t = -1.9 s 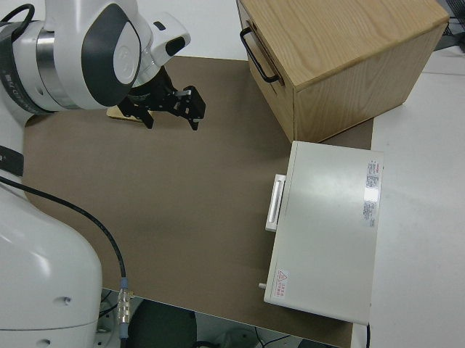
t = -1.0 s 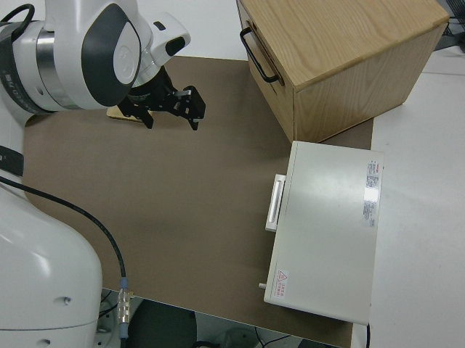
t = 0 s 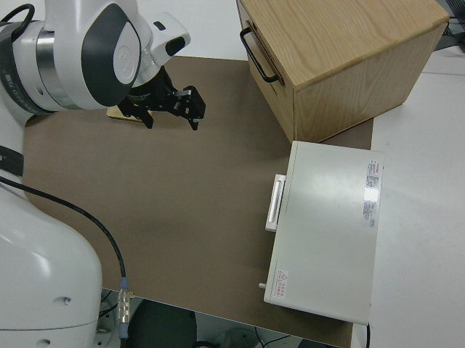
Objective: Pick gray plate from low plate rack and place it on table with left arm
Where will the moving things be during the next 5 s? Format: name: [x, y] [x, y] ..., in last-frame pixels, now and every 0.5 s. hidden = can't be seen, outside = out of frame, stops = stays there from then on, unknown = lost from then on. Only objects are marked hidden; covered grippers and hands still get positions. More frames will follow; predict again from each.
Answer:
gray plate: hidden hidden hidden hidden hidden hidden hidden [25, 176] [30, 180] [35, 183] [37, 183]

